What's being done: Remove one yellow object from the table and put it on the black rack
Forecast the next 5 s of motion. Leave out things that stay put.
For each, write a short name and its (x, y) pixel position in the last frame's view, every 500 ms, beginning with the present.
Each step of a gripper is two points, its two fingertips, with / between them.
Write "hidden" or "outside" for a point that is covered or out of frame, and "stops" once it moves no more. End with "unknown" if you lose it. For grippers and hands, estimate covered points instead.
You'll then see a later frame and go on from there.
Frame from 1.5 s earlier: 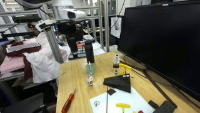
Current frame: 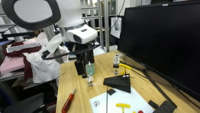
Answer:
gripper: (85, 76)/(86, 64) (82, 99)/(88, 82) (83, 99)/(88, 83) outside/(95, 95) outside/(105, 105) outside/(106, 105) outside/(108, 108) outside outside outside outside

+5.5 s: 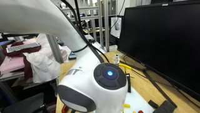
gripper: outside outside outside outside/(93, 112) outside/(97, 109) outside/(104, 110) outside outside outside outside outside

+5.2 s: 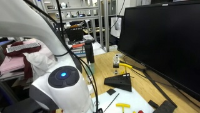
yellow T-handle hex key: (107, 108) (107, 108) (107, 108) (107, 108) (108, 109) (115, 112) (116, 112) (119, 112) (116, 112) (108, 110) (104, 107)
yellow T-handle hex key: (123, 109) (123, 109) (123, 109) (123, 109) (124, 110) (129, 112) (129, 112) (130, 112) hidden hidden hidden

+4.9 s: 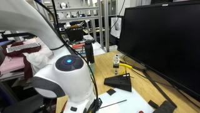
yellow T-handle hex key: (104, 107) (103, 108) (103, 108) (104, 108) (105, 109) (104, 108) (101, 106) (99, 102) (97, 98) (105, 96) (113, 88)
gripper: outside outside/(95, 112) outside/(97, 109) outside/(94, 111) outside outside (88, 112)/(90, 111) (80, 112)/(82, 110) (84, 106)/(86, 104) (96, 101)/(98, 99) (107, 92)/(108, 91)

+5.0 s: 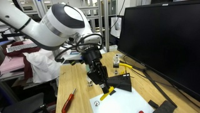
yellow T-handle hex key: (113, 88) (113, 88) (116, 82) (119, 75) (123, 68) (123, 67) (118, 56) (117, 55) (118, 58) (118, 62) (118, 62)
gripper: (107, 92)/(108, 91) (108, 92)/(109, 91) (110, 88)/(111, 87) (116, 61)/(116, 62) (121, 58)/(121, 60) (121, 58)/(121, 60) (115, 44)/(115, 46) (114, 43)/(114, 45) (115, 45)/(115, 47) (114, 50)/(114, 52) (115, 51)/(115, 53)

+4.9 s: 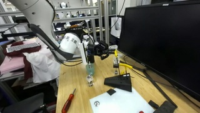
yellow T-handle hex key: (118, 62) (118, 63) (118, 63) (118, 64) (118, 64) (118, 65) (118, 66) (117, 65) (116, 65) stops
gripper: (115, 50)/(115, 53) (115, 51)/(115, 53) (115, 51)/(115, 54) (115, 53)/(115, 55) (117, 55)/(117, 57) (118, 55)/(117, 63) (117, 50)/(116, 63) (115, 49)/(113, 62) (115, 44)/(113, 57) (113, 42)/(112, 55) (109, 32)/(109, 46)

